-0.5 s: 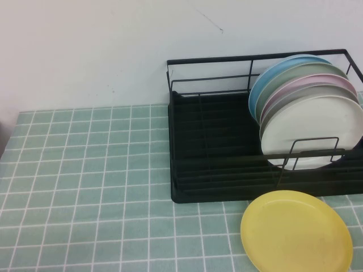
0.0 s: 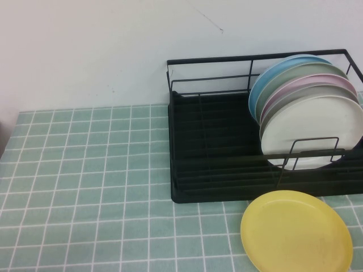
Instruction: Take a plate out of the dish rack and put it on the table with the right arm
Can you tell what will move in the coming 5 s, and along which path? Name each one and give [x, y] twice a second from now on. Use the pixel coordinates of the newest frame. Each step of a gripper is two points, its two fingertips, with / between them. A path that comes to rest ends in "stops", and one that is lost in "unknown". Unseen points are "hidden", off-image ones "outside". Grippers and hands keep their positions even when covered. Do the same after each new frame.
white plate: [313, 133] [313, 133] [313, 133] [313, 133] [313, 133] [313, 133] [313, 133] [313, 133] [313, 133] [311, 132] [314, 122]
robot's right gripper: outside outside outside outside outside outside [348, 110]/[353, 101] [340, 100]/[344, 85] [340, 105]/[344, 90] [335, 107]/[338, 93] [335, 102]/[337, 94]

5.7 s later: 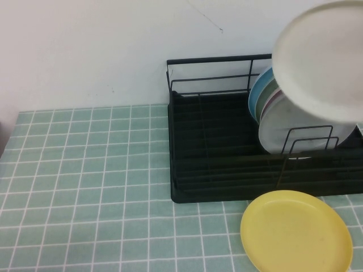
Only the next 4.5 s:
white plate: [340, 62] [323, 149] [308, 221] [303, 226] [300, 230] [296, 235] stops
robot's right gripper: outside outside [356, 214]/[361, 214] [347, 221]/[351, 222] [340, 216]/[361, 219] [354, 209]/outside outside outside outside outside

